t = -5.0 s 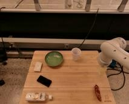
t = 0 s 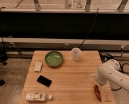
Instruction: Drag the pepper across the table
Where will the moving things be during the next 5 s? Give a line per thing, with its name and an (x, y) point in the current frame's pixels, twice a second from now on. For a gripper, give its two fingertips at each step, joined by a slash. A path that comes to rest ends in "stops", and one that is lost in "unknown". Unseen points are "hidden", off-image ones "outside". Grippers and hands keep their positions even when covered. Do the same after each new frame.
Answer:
robot's right gripper: (101, 92)/(90, 78) (102, 93)/(90, 79) (102, 93)/(90, 80) (102, 94)/(90, 81) (102, 94)/(90, 81) (102, 95)/(90, 82) (102, 95)/(91, 82) (102, 96)/(91, 83) (102, 96)/(91, 83) (103, 96)/(91, 83) (103, 96)/(90, 85)

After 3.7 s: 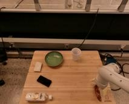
robot's right gripper: (102, 96)/(91, 83) (103, 96)/(91, 83) (103, 96)/(90, 84) (104, 96)/(90, 85) (103, 95)/(90, 87) (99, 93)/(93, 90) (97, 91)/(96, 91) (97, 91)/(97, 90) (98, 90)/(97, 90) stops

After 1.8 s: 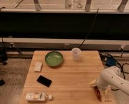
red chili pepper: (98, 93) (98, 92) (98, 92) (98, 92) (98, 91) (98, 91) (98, 91) (98, 90) (98, 90) stops
robot's right gripper: (104, 95)/(90, 86) (100, 94)/(92, 89) (97, 92)/(96, 91) (97, 91)/(96, 91) (98, 91)/(97, 90) (98, 90)/(97, 90) (98, 90)/(97, 89) (98, 89)/(97, 89) (98, 89)/(97, 88) stops

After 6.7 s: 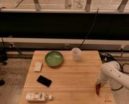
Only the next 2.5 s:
red chili pepper: (98, 87) (98, 87) (97, 86) (95, 85) (94, 83) (94, 82)
robot's right gripper: (98, 87)/(97, 86) (98, 87)/(97, 86) (96, 85)/(95, 85) (94, 83)/(94, 83) (93, 81)/(93, 81) (93, 79)/(92, 79)

